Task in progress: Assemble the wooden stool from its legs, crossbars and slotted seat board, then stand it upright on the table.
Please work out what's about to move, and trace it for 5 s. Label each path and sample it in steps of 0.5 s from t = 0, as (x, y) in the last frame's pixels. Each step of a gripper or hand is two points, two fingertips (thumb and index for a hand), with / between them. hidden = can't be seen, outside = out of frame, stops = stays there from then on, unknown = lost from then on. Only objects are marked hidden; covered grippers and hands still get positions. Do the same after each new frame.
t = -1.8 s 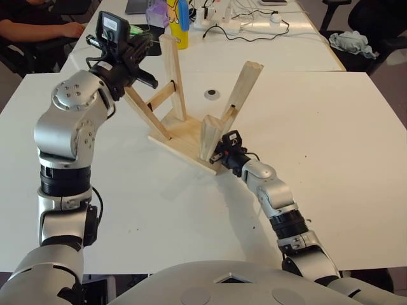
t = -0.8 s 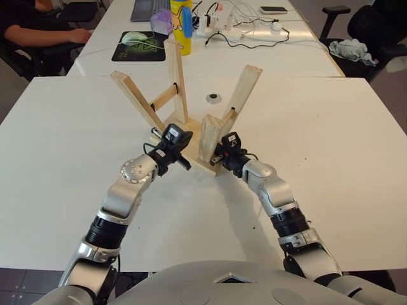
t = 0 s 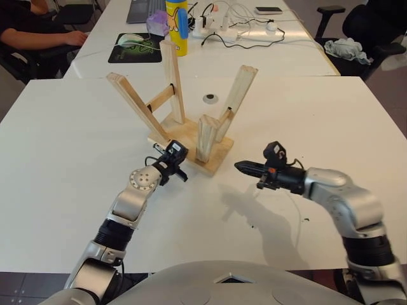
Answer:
wooden stool: (187, 121) (188, 120) (187, 120) (186, 120) (187, 118) (187, 117) (193, 119) (214, 124) (223, 126) (221, 126) (220, 123)
left gripper: (184, 149)/(187, 151) (180, 147)/(183, 149) (178, 147)/(182, 149) (178, 147)/(181, 149) (158, 147)/(161, 149) (133, 142)/(136, 143) (144, 140)/(147, 142) (163, 161)/(166, 163) (163, 169)/(166, 171) (165, 170)/(167, 172) (168, 167)/(170, 169)
right gripper: (234, 166)/(235, 164) (228, 45)/(230, 39) (219, 48)/(221, 43) (222, 96)/(223, 93) (250, 142)/(251, 139) (240, 165)/(241, 163) (238, 164)/(240, 162) (252, 164)/(254, 162) (262, 165)/(264, 163) (261, 169)/(263, 167) (259, 169)/(260, 167)
human hand on the right: (84, 34)/(88, 36) (85, 32)/(89, 34) (87, 30)/(91, 32) (88, 28)/(93, 30) (87, 24)/(91, 26) (88, 18)/(93, 21) outside outside outside outside outside

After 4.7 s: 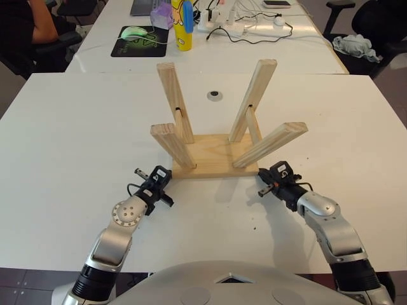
wooden stool: (221, 126) (219, 121) (217, 115) (216, 102) (213, 104) (213, 113) (212, 122) stops
left gripper: (169, 171)/(172, 173) (167, 165)/(169, 166) (164, 158)/(167, 160) (161, 144)/(163, 146) (157, 135)/(160, 137) (156, 140)/(159, 142) (155, 146)/(158, 148) (137, 156)/(143, 164) (147, 152)/(155, 166) (160, 152)/(166, 169) (166, 153)/(171, 168)
right gripper: (258, 171)/(259, 169) (259, 168)/(261, 166) (261, 165)/(262, 163) (264, 152)/(265, 150) (265, 146)/(266, 143) (265, 149)/(266, 147) (266, 153)/(267, 151) (272, 174)/(278, 166) (256, 171)/(264, 155) (246, 169)/(255, 152) (246, 170)/(255, 154)

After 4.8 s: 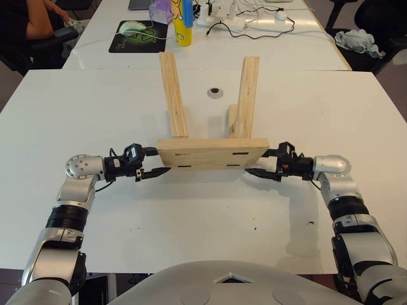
wooden stool: (212, 122) (213, 124) (215, 126) (221, 129) (224, 124) (219, 106) (213, 97) stops
left gripper: (165, 152)/(171, 168) (166, 154)/(171, 168) (167, 156)/(171, 169) (164, 153)/(169, 165) (160, 133)/(163, 139) (159, 110)/(162, 104) (158, 96)/(162, 78) (100, 68)/(97, 50) (93, 102)/(118, 97) (102, 127)/(136, 128) (106, 122)/(142, 123)
right gripper: (245, 170)/(254, 153) (247, 170)/(256, 156) (253, 169)/(261, 157) (272, 165)/(277, 154) (281, 152)/(284, 147) (281, 116)/(282, 123) (273, 83)/(273, 98) (313, 85)/(300, 99) (305, 123)/(280, 125) (290, 141)/(263, 145) (296, 132)/(268, 135)
human hand on the left: (64, 20)/(69, 24) (64, 19)/(69, 24) (64, 19)/(69, 24) (64, 19)/(69, 24) (64, 19)/(69, 24) (64, 19)/(69, 24) (64, 19)/(69, 24) (65, 19)/(70, 24) (64, 19)/(69, 24) (65, 21)/(70, 26) (74, 27)/(79, 31)

